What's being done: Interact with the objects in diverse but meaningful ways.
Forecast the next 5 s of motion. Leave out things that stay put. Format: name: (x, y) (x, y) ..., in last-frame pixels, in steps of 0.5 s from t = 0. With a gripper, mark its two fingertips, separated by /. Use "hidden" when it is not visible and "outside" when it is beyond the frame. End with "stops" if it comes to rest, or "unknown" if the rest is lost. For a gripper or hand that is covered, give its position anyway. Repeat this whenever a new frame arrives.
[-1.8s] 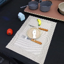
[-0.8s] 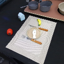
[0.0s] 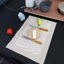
gripper: (33, 11)/(37, 6) (32, 19)/(37, 14) (31, 25)/(37, 21) (29, 28)/(37, 25) (30, 30)/(38, 28) (31, 31)/(40, 30) (30, 31)/(39, 30) (30, 32)/(39, 31) (30, 33)/(38, 32) (30, 33)/(38, 32) (31, 33)/(36, 33)

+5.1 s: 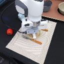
white toy fish: (34, 34) (37, 32) (36, 32) (30, 36) (26, 39) (21, 42) (19, 46) (19, 49) (19, 50) stops
gripper: (32, 33)/(36, 33) (36, 32)/(39, 31) (35, 29)/(38, 29) (26, 35)/(30, 35) (19, 39)/(23, 38) (17, 41)/(20, 39) (16, 44)/(19, 42) (15, 44)/(22, 41) (13, 45)/(24, 39) (9, 38)/(20, 33) (6, 33)/(17, 29)

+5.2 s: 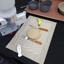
red toy tomato: (10, 32) (10, 32) (10, 32) (10, 32) (10, 32) (10, 32) (10, 32) (11, 32) (12, 31) (14, 27) (17, 22)
gripper: (7, 32)/(17, 28) (7, 31)/(17, 27) (5, 31)/(14, 27) (3, 30)/(12, 28) (4, 30)/(14, 28) (5, 31)/(15, 29) (6, 32)/(15, 31) (7, 33)/(15, 32) (9, 33)/(14, 32) (10, 30)/(15, 29) (14, 23)/(19, 24)

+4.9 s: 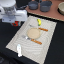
red toy tomato: (16, 23) (22, 19) (26, 17) (28, 16) (31, 14) (31, 15) (31, 19) (31, 20) stops
gripper: (13, 24)/(18, 24) (20, 20)/(25, 20) (24, 18)/(29, 19) (27, 16)/(32, 17) (29, 15)/(34, 15) (29, 16)/(33, 16) (28, 16)/(35, 16) (28, 15)/(36, 15) (28, 9)/(37, 9) (26, 7)/(35, 7) (23, 7)/(32, 7)

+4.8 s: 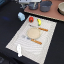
gripper: (25, 7)/(33, 7) (21, 7)/(30, 7) (20, 7)/(28, 8) (19, 8)/(27, 8) (18, 8)/(26, 10) (17, 8)/(24, 11) (17, 9)/(24, 12) (18, 10)/(24, 13) (18, 10)/(25, 13) (18, 11)/(26, 10) (19, 12)/(24, 8)

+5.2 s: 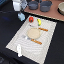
light blue milk carton: (21, 17) (21, 17) (21, 17) (21, 17) (21, 17) (21, 17) (21, 17) (21, 16) (22, 15) (24, 10) (25, 11)
gripper: (20, 13)/(24, 8) (22, 13)/(22, 8) (23, 14)/(21, 9) (23, 14)/(21, 9) (24, 16)/(22, 11) (23, 16)/(21, 11) (23, 16)/(21, 12) (23, 16)/(22, 13) (24, 14)/(22, 11) (25, 8)/(24, 5) (27, 9)/(26, 6)

